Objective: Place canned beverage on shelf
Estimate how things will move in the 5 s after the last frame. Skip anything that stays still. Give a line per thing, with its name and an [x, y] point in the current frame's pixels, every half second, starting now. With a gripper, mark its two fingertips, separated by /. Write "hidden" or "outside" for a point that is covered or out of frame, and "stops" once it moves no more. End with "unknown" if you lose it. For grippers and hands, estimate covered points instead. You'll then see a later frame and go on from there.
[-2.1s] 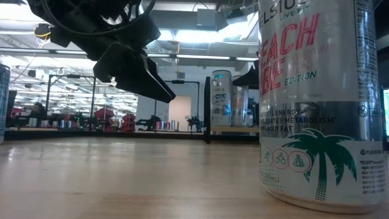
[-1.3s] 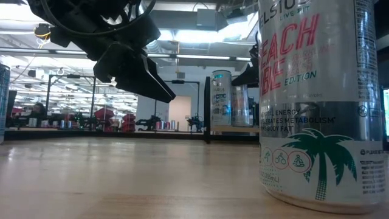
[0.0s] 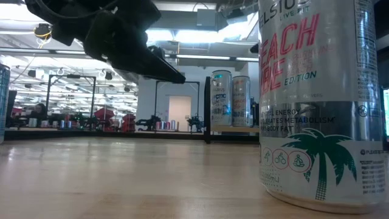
robot's left gripper: [185, 81]/[176, 76] [196, 75]/[188, 70] [203, 74]/[195, 66] [196, 82]/[193, 79] [141, 42]/[131, 22] [143, 39]/[135, 13] [145, 38]/[137, 5] [46, 29]/outside outside outside outside
robot's right gripper: [260, 34]/[252, 49] [312, 4]/[279, 34] [337, 20]/[288, 56] [313, 30]/[276, 60] [299, 43]/[270, 63] [293, 43]/[265, 57] [273, 14]/[252, 32] outside outside outside outside

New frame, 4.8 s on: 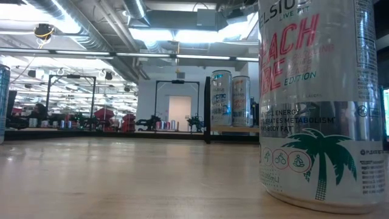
Celsius Tropical Vibe can: hidden hidden hidden hidden [6, 64] [56, 75] [120, 89] [144, 93] [148, 94] [151, 96] [155, 96]
robot's left gripper: outside outside outside outside outside [92, 39]/[74, 21] [146, 54]/[123, 40] [167, 59]/[139, 46] [168, 37]/[139, 25] [121, 48]/[110, 29] [133, 68]/[129, 52]
robot's right gripper: outside outside outside outside outside outside/[240, 9] outside/[243, 9] outside/[245, 17] [234, 14]/[224, 30] [198, 13]/[196, 34] [187, 60]/[195, 65]

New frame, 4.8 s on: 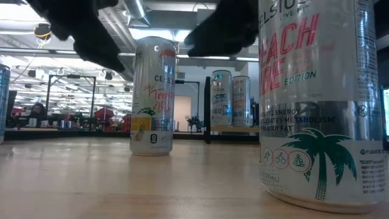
Celsius Tropical Vibe can: [154, 96] [156, 96] [157, 96] [157, 96] [163, 92] [195, 70] [227, 48] [247, 56] [256, 83] [248, 97] [248, 98]
robot's left gripper: [124, 70]/[120, 55] [142, 77]/[140, 65] [136, 75]/[135, 61] [127, 80]/[126, 69] [131, 87]/[131, 79] [131, 86]/[130, 78] stops
robot's right gripper: [186, 38]/[190, 52] [178, 68]/[188, 73] [182, 66]/[188, 71] [171, 21]/[175, 44] [152, 50]/[163, 65] [151, 49]/[158, 57] [205, 3]/[209, 11] [247, 32]/[252, 35] [249, 56]/[254, 59] [240, 71]/[246, 72] [236, 74]/[242, 75]

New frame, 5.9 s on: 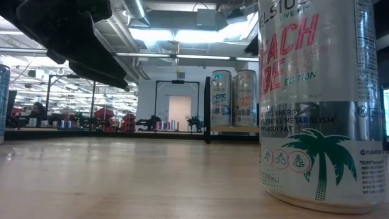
robot's left gripper: [128, 86]/[126, 77] [127, 86]/[126, 76] [128, 86]/[127, 76] [128, 86]/[127, 76] [128, 86]/[127, 76] [128, 86]/[127, 76] [130, 84]/[128, 73] [131, 82]/[130, 70] stops
robot's right gripper: [244, 50]/[251, 54] [330, 30]/[329, 46] [350, 60]/[355, 61] [363, 87]/[369, 81] [364, 101]/[367, 95] [366, 100]/[367, 97] [331, 61]/[336, 63] [323, 73]/[331, 70] [314, 85]/[323, 83] [314, 89]/[323, 86] [316, 94]/[325, 91]

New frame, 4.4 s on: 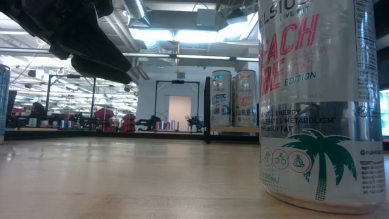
robot's left gripper: [132, 81]/[131, 69] [131, 81]/[131, 69] [131, 82]/[131, 69] [132, 81]/[130, 70] [130, 81]/[125, 68] [119, 41]/[114, 30] [102, 27]/[96, 13] [81, 37]/[76, 24] [44, 38]/[35, 30] [9, 59]/outside [8, 61]/outside
robot's right gripper: [314, 88]/[322, 86] [315, 94]/[324, 91] [314, 95]/[327, 90] [311, 85]/[324, 81] [278, 49]/[288, 54] [258, 15]/[260, 29] outside/[253, 9] outside/[249, 21] outside/[250, 22] [258, 1]/[250, 23] [255, 10]/[248, 30]

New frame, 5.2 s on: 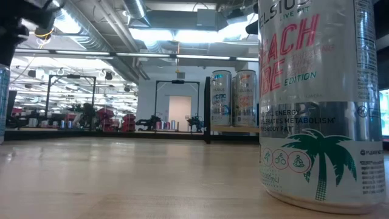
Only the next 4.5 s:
blue and silver Red Bull can: [1, 103] [29, 93] [57, 82] [95, 75] [149, 88] [163, 104] [163, 105] [160, 105] [158, 105] [157, 105]
robot's left gripper: [1, 70]/outside outside [13, 71]/[8, 70] [92, 55]/[90, 48] [156, 68]/[159, 61] [165, 81]/[170, 75] [166, 79]/[170, 72] [160, 63]/[162, 54] [121, 52]/[118, 52] [132, 85]/[136, 85]
robot's right gripper: [255, 9]/[248, 30] [254, 10]/[248, 30] [254, 10]/[248, 32] [256, 17]/[250, 36] [259, 24]/[252, 42] [258, 29]/[251, 46] [258, 29]/[251, 46] [258, 29]/[251, 46] [246, 41]/[242, 56] [197, 70]/[203, 79]

